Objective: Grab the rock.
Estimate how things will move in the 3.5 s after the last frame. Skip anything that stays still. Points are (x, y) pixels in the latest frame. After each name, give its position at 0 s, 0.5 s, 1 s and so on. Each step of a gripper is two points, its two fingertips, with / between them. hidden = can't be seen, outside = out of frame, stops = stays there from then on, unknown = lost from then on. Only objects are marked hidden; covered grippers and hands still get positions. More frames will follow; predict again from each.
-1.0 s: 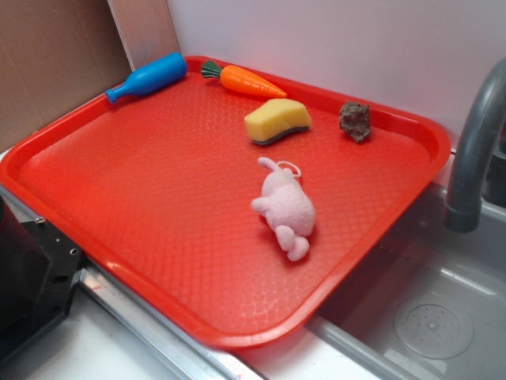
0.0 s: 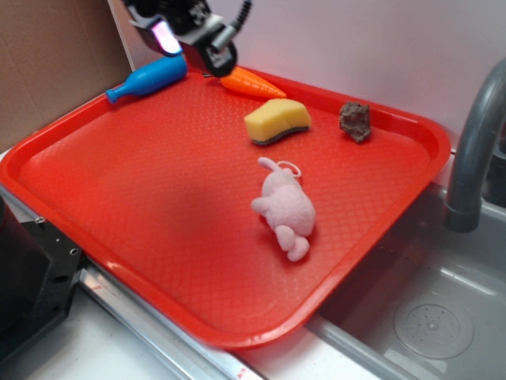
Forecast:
brown rock: (355, 121) (355, 121) (355, 121) (355, 121) (355, 121) (341, 114) (253, 65) (128, 59)
robot's right gripper: (183, 57)/(223, 70) (214, 65)/(251, 78) (282, 77)/(320, 99) (343, 93)/(376, 122) (349, 116)/(383, 142) (354, 127)/(380, 146) (253, 65)/(283, 75) (91, 69)/(132, 76)

